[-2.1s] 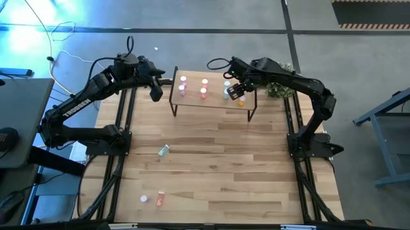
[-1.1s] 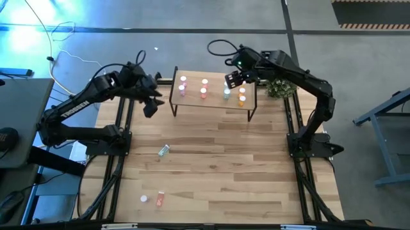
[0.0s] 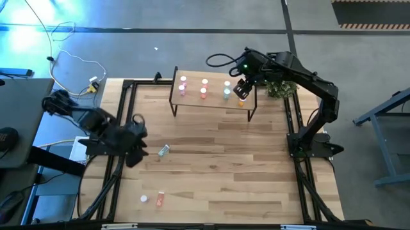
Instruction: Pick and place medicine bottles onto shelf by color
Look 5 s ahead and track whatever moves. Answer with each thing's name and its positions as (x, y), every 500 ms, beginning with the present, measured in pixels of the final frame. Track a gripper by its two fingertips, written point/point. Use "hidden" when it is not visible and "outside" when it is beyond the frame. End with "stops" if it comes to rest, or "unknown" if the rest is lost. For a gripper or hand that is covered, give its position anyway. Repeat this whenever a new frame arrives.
robot's left gripper: (147, 147)/(149, 154) (146, 170)/(146, 178) (143, 188)/(144, 197) (144, 191)/(145, 200) (144, 190)/(145, 199) (142, 193)/(143, 201) (145, 194)/(146, 202) (146, 194)/(147, 202) (147, 195)/(148, 200) (148, 195)/(149, 201) (163, 179)/(164, 185)

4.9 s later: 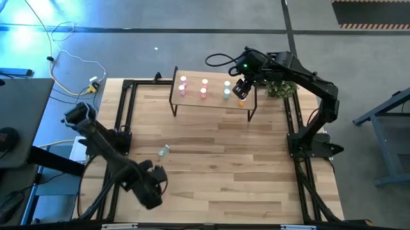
robot's left gripper: (159, 185)/(160, 190) (173, 151)/(174, 156) (173, 118)/(174, 123) (171, 90)/(173, 95) (176, 93)/(178, 98) (180, 95)/(182, 99) stops

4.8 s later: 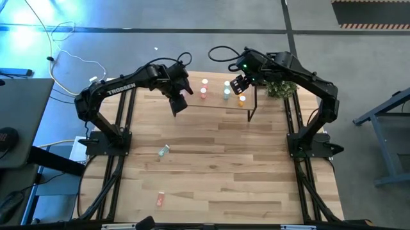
robot's left gripper: (179, 95)/(182, 100) (180, 93)/(183, 100) (179, 87)/(182, 94) (179, 83)/(183, 90) (172, 79)/(174, 87) (174, 81)/(175, 89) (184, 83)/(186, 91) stops

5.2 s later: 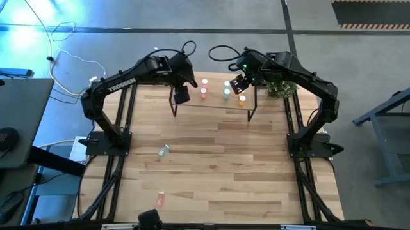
robot's left gripper: (184, 80)/(186, 88) (170, 78)/(172, 85) (170, 83)/(172, 90) (173, 83)/(175, 90) (175, 82)/(177, 90) (175, 82)/(177, 89) (174, 81)/(176, 88) (174, 81)/(177, 88) (172, 77)/(174, 85) (168, 86)/(170, 93) (165, 103)/(167, 111)

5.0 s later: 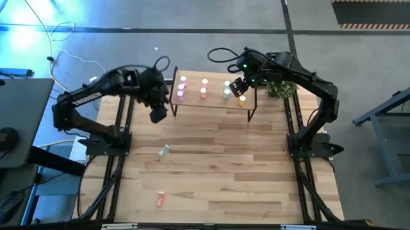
teal bottle with white cap: (164, 151) (164, 151) (164, 151) (164, 151) (164, 151) (164, 149) (164, 148) (164, 148) (172, 146) (185, 137) (196, 122)
robot's left gripper: (165, 103)/(167, 111) (160, 128)/(163, 134) (161, 143)/(163, 150) (161, 146)/(163, 152) (161, 148)/(163, 154) (159, 146)/(163, 151) (159, 145)/(162, 151) (160, 146)/(162, 149) (169, 148)/(170, 152) (184, 137)/(185, 141) (198, 123)/(199, 126)
robot's right gripper: (237, 85)/(245, 81) (237, 86)/(245, 81) (237, 86)/(245, 81) (238, 84)/(245, 80) (238, 84)/(245, 80) (238, 84)/(245, 80) (238, 84)/(245, 80) (237, 86)/(245, 81) (234, 89)/(241, 84) (224, 93)/(229, 88) (219, 98)/(223, 91)

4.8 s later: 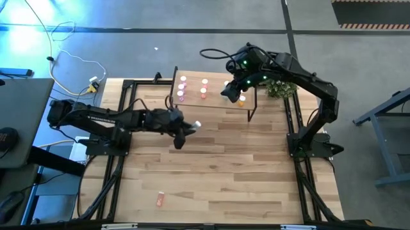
teal bottle with white cap: (194, 127) (199, 114) (199, 111) (199, 110) (200, 109) (200, 109) (202, 106) (210, 96) (221, 87) (226, 91) (226, 97)
robot's left gripper: (194, 128)/(195, 131) (201, 116)/(202, 119) (202, 111)/(203, 116) (202, 110)/(202, 114) (202, 110)/(202, 114) (202, 109)/(202, 114) (201, 106)/(203, 116) (199, 101)/(201, 110) (194, 93)/(197, 102) stops
robot's right gripper: (222, 94)/(226, 89) (215, 104)/(217, 96) (205, 108)/(205, 99) (199, 113)/(199, 104) (199, 111)/(199, 107) (199, 111)/(199, 107) (201, 109)/(202, 105) (207, 102)/(208, 98) (223, 82)/(225, 78) (223, 94)/(225, 91) (224, 105)/(226, 101)

